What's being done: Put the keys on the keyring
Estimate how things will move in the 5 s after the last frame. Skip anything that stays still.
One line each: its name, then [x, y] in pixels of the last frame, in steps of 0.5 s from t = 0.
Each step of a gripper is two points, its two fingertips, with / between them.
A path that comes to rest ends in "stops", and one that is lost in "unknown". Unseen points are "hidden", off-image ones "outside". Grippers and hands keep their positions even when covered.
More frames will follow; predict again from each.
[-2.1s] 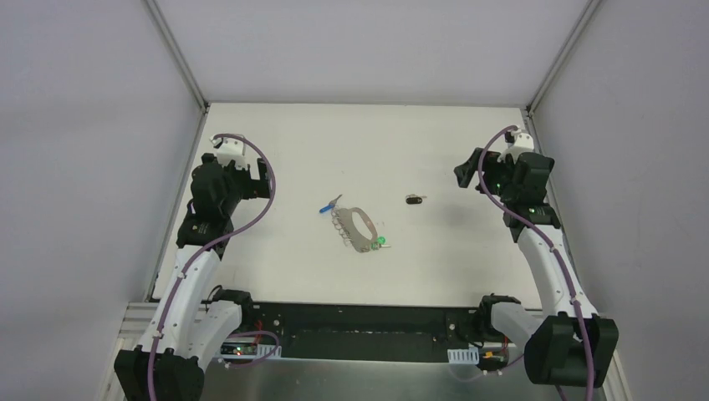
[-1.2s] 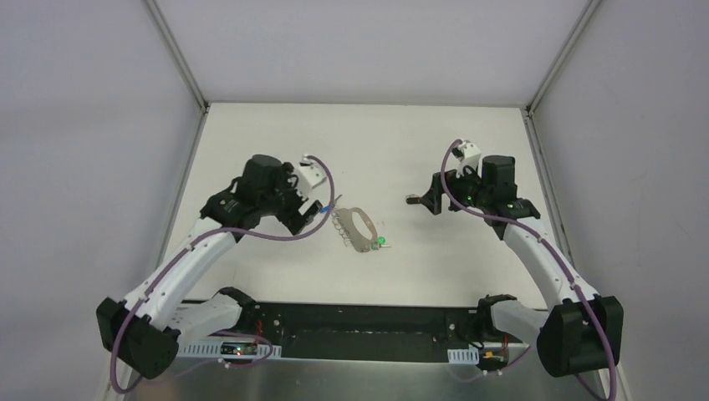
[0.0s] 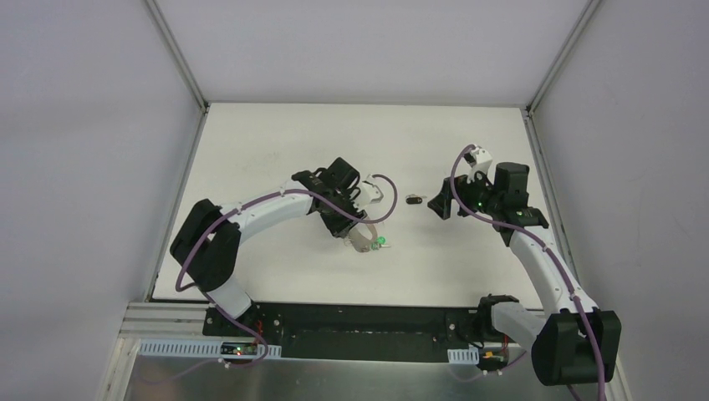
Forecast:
key with green tag: [381, 243] [381, 243] [381, 243] [380, 243] [380, 243] [380, 243] [380, 243] [374, 262] [339, 264] [340, 252] [340, 250]
robot's left gripper: [341, 225]/[346, 235] [338, 227]/[344, 237] [341, 228]/[347, 237] [345, 227]/[347, 229] [349, 225]/[349, 226] [350, 222]/[354, 230] [349, 224]/[352, 229] [351, 232]/[351, 234] [350, 226]/[350, 227] [354, 224]/[354, 225] [357, 218]/[357, 220]
robot's right gripper: [429, 203]/[453, 195] [428, 205]/[452, 196] [428, 206]/[452, 197] [428, 206]/[452, 197] [426, 208]/[448, 198] [425, 209]/[447, 198] [425, 209]/[447, 198] [425, 209]/[447, 198] [423, 210]/[445, 198] [389, 212]/[400, 198] [367, 224]/[368, 216]

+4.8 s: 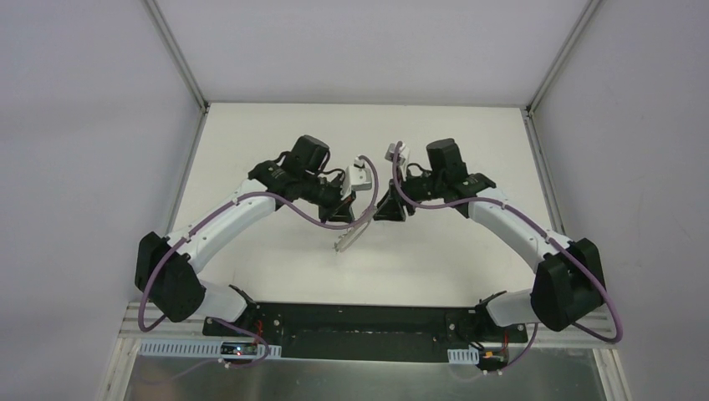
large metal keyring plate: [354, 230] [357, 235] [360, 239] [360, 232] [363, 230] [367, 230] [369, 235] [369, 236] [369, 236] [368, 233] [367, 229]
key with green tag: [339, 247] [342, 255] [347, 261] [339, 251] [338, 245] [341, 245] [348, 256] [347, 250] [347, 248] [358, 246] [378, 242]
robot's left gripper: [356, 219]/[356, 220] [358, 222]/[358, 224] [362, 224]/[362, 225] [362, 216]/[362, 217] [355, 212]/[355, 219] [350, 223]/[349, 231] [350, 220]/[349, 228] [356, 227]/[354, 235] [358, 228]/[356, 238] [357, 232]/[357, 233] [359, 229]/[358, 231]
robot's right gripper: [374, 217]/[377, 208] [362, 225]/[363, 219] [361, 223]/[361, 222] [362, 217]/[362, 216] [368, 215]/[368, 215] [369, 214]/[369, 214] [371, 223]/[371, 223] [371, 222]/[371, 222] [372, 222]/[372, 222] [372, 222]/[372, 222] [376, 221]/[378, 208]

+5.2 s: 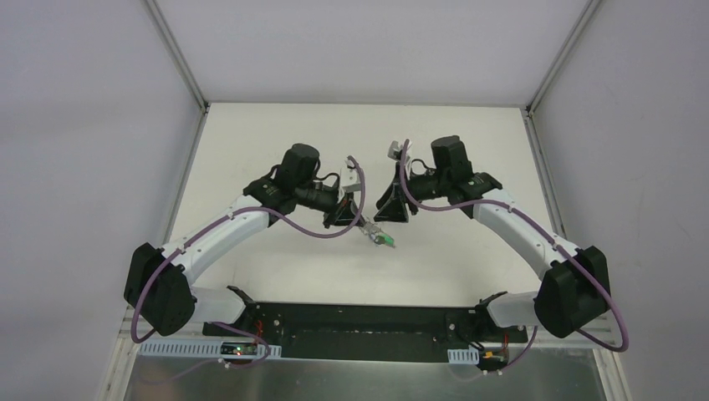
key with blue tag: hidden hidden [383, 244] hidden [356, 234] [360, 233] [359, 234] [359, 235] [362, 232] [370, 229] [383, 226]
key with green tag: [385, 240] [373, 237] [364, 236] [372, 239] [382, 241] [380, 245] [380, 245] [381, 245] [381, 243] [377, 239] [369, 236]
robot's left gripper: [366, 221]/[366, 222] [371, 214]/[371, 215] [370, 217]/[370, 219] [370, 218]/[370, 221] [370, 212]/[370, 218] [372, 214]/[372, 216] [372, 214]/[372, 216] [372, 214]/[372, 217] [373, 214]/[373, 215] [376, 212]/[376, 214] [378, 209]/[378, 210]

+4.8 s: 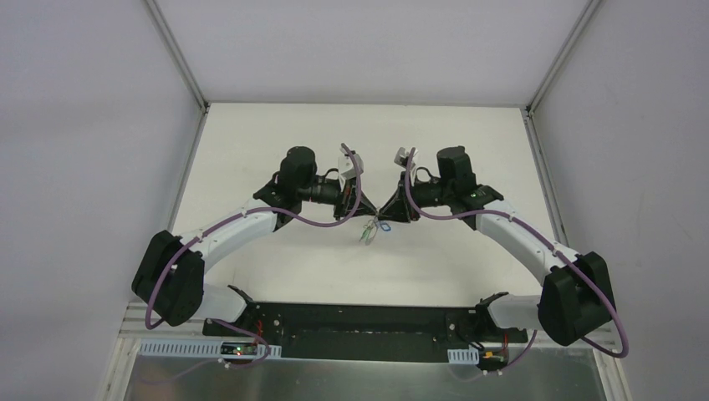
large metal keyring plate: [371, 228] [374, 230] [379, 228] [380, 231] [380, 231] [380, 231] [375, 238] [346, 253] [335, 264] [354, 248] [367, 234]
key with blue tag: [384, 227] [381, 225] [376, 226] [376, 229] [376, 229] [376, 228] [378, 231] [358, 251] [347, 257] [357, 251] [369, 234]
key with green tag: [367, 235] [373, 239] [380, 238] [382, 240] [381, 240] [381, 241] [378, 248] [339, 263] [328, 273] [353, 257] [365, 245]
robot's left gripper: [378, 209]/[378, 211] [378, 209]/[378, 211] [378, 209]/[378, 211] [377, 204]/[378, 213] [379, 207]/[380, 212] [381, 210]/[381, 213] [375, 221]/[375, 223] [349, 240]/[349, 242] [338, 253]/[337, 255] [355, 233]/[355, 235] [377, 211]/[377, 212]
robot's right gripper: [378, 217]/[379, 213] [379, 217]/[379, 217] [381, 216]/[381, 216] [382, 219]/[382, 218] [382, 219]/[382, 219] [381, 219]/[381, 219] [385, 218]/[387, 212] [401, 213]/[405, 203] [402, 216]/[407, 207] [388, 219]/[391, 208] [378, 216]/[379, 208]

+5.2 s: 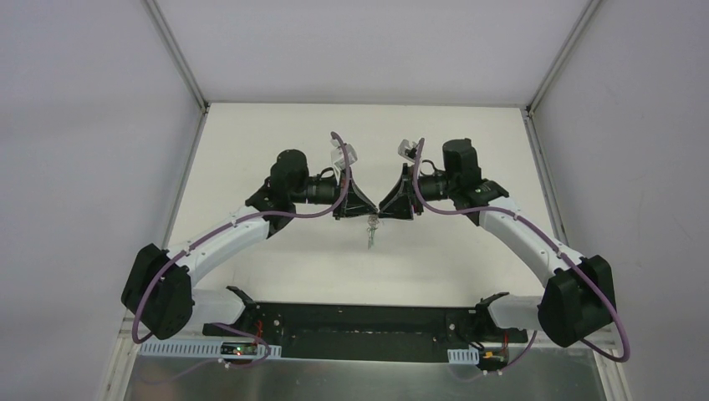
robot's right gripper: [377, 214]/[378, 207] [377, 210]/[377, 209] [379, 215]/[379, 215] [379, 226]/[379, 225] [379, 225]/[379, 225] [379, 224]/[379, 224] [391, 215]/[394, 204] [386, 211]/[388, 203] [384, 206]/[384, 203] [382, 212]/[382, 212] [384, 221]/[384, 221]

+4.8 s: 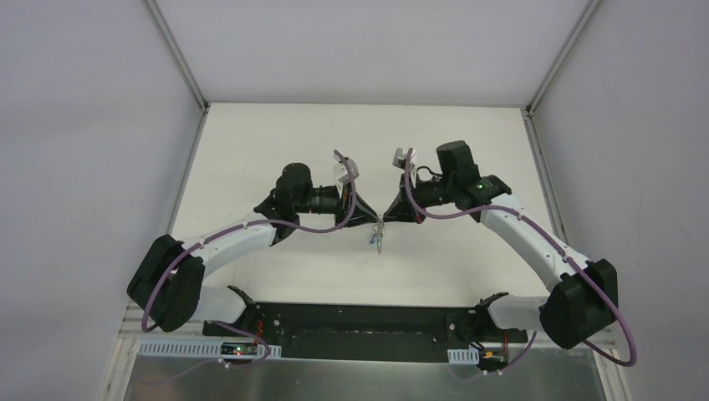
large metal keyring plate: [379, 235] [378, 236] [379, 238] [384, 236] [398, 244] [412, 249] [425, 251] stops
key with blue tag: [373, 239] [377, 240] [382, 235] [383, 235] [393, 238] [395, 238] [406, 240] stops
key with green tag: [379, 246] [376, 245] [376, 247] [382, 246] [395, 254] [414, 259] [429, 266] stops
robot's left gripper: [377, 212]/[378, 216] [381, 209]/[381, 216] [381, 215]/[381, 222] [373, 220]/[372, 227] [361, 209]/[362, 214] [371, 183]/[374, 189] [402, 180]/[412, 185] [402, 191]/[414, 194] [404, 190]/[413, 190] [407, 193]/[415, 193] [409, 196]/[413, 195]
robot's right gripper: [383, 219]/[383, 218] [383, 221]/[383, 221] [383, 221]/[383, 221] [389, 222]/[389, 222] [406, 230]/[406, 230] [422, 240]/[422, 240] [441, 247]/[441, 247] stops

